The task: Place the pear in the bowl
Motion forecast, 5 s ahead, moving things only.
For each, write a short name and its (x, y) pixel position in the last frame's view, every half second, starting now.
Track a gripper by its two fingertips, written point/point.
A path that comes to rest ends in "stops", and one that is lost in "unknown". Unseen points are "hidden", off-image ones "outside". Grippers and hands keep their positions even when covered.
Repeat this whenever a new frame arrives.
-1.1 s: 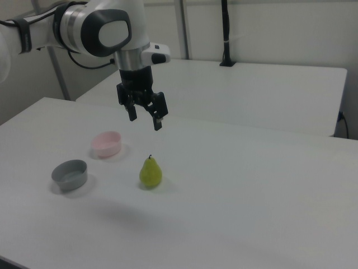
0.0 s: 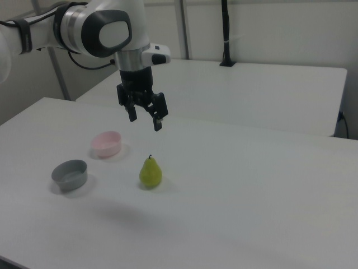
green pear: (150, 173) (150, 173) (150, 173) (150, 173) (151, 173) (151, 171) (152, 162) (142, 148) (127, 131) (114, 119) (107, 121)
gripper: (158, 129)/(136, 121) (158, 139)/(135, 131) (162, 154)/(139, 148) (161, 168)/(138, 162) (163, 176)/(140, 172) (162, 178)/(143, 175) (159, 174)/(144, 172) (152, 143)/(135, 140) (140, 137)/(125, 133) (117, 124)/(104, 119) (109, 123)/(98, 118)

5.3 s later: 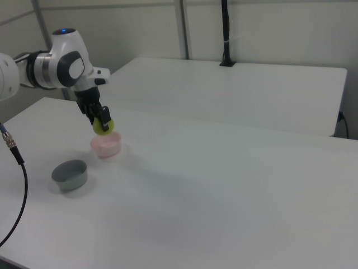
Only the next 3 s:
green pear: (102, 123) (104, 130) (105, 137) (106, 140) stops
gripper: (106, 130)/(95, 125) (107, 141)/(97, 135) (108, 145)/(97, 139) (108, 140)/(94, 133) (116, 124)/(100, 117) (129, 117)/(109, 111) (154, 120)/(132, 113)

